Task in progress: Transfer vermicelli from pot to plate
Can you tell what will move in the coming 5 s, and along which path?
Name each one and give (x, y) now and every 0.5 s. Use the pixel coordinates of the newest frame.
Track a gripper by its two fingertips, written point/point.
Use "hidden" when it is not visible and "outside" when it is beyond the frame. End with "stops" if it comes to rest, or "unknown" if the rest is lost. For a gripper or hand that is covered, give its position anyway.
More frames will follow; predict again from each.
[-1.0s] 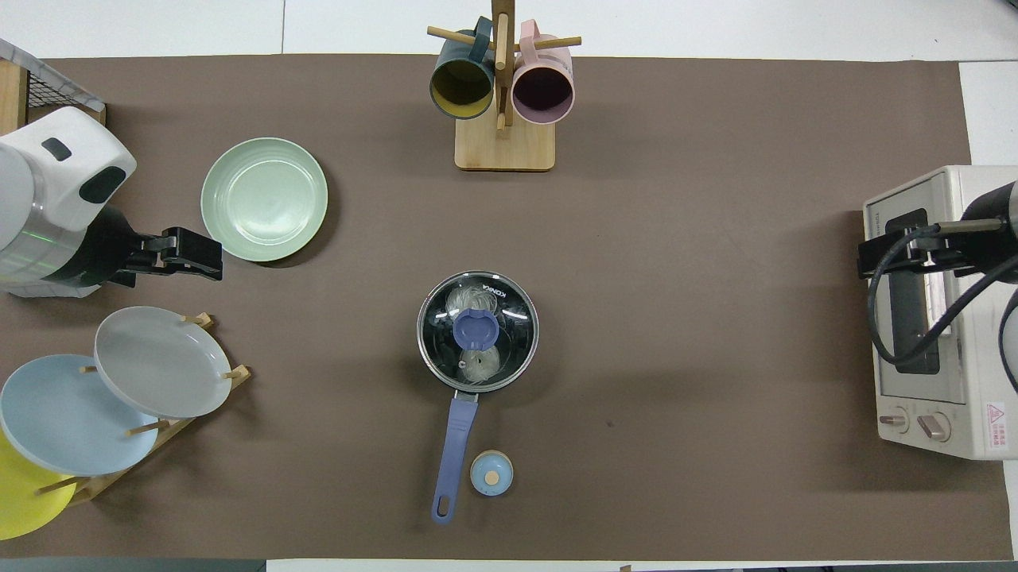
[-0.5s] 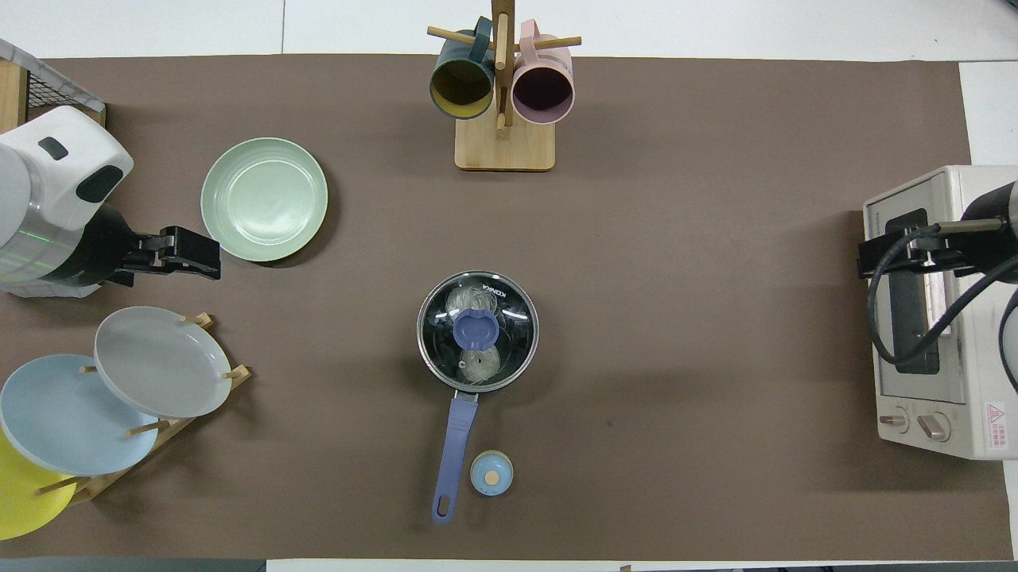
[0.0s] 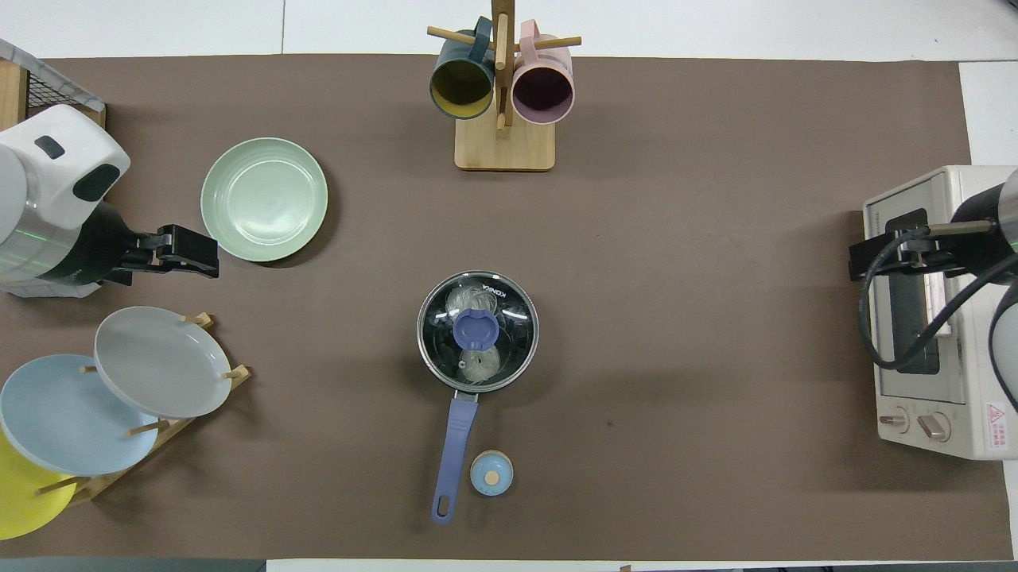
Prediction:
glass lid with blue knob: (477, 331) (477, 331) (477, 331) hidden hidden hidden hidden (509, 299) (625, 248) (718, 230) (730, 253)
robot's left gripper: (208, 266)/(127, 273) (205, 262)/(123, 271) (197, 256)/(115, 265) (187, 253)/(106, 264) (186, 253)/(104, 264) (186, 252)/(104, 264) (186, 250)/(104, 261) (187, 249)/(105, 260) (267, 250)/(188, 258) (486, 300)/(424, 302) (498, 315)/(440, 315)
robot's right gripper: (944, 267)/(854, 270) (784, 272)/(699, 279) (574, 280)/(501, 279) (507, 317)/(440, 316) (504, 325)/(442, 324) (501, 328)/(450, 327) (498, 328)/(455, 327) (524, 303)/(479, 305) (658, 235)/(612, 244) (751, 214)/(708, 226) (758, 241)/(719, 252)

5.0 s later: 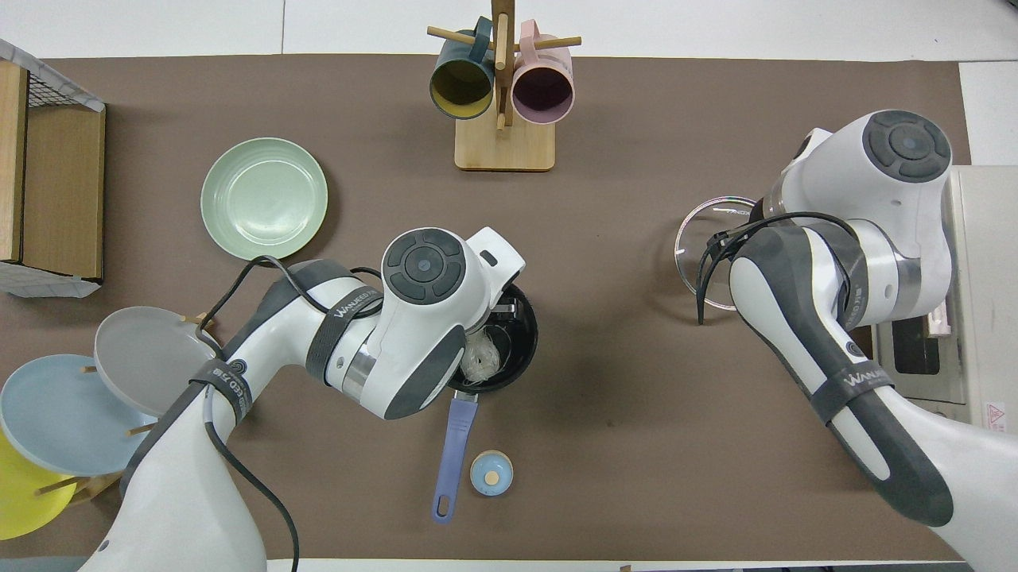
glass lid with blue knob: (730, 253) (733, 274) (736, 280) stops
white vermicelli bundle: (474, 331) (474, 331) (471, 333) (438, 321) (290, 233) (240, 195) (261, 200) stops
robot's left gripper: (498, 315)/(440, 315) (505, 322)/(449, 321) (477, 312)/(463, 312) (440, 285)/(426, 286) (265, 199)/(252, 202) (240, 172)/(229, 173) (259, 178)/(246, 179) (232, 162)/(168, 166) (159, 224)/(76, 231) (176, 276)/(95, 283) (165, 269)/(80, 277)
robot's right gripper: (758, 241)/(719, 252) (761, 263)/(724, 275) (764, 270)/(725, 281) (788, 254)/(732, 271) (908, 240)/(833, 257) (952, 264)/(870, 278) (965, 265)/(882, 277) (970, 259)/(885, 272) (986, 256)/(900, 267) stops

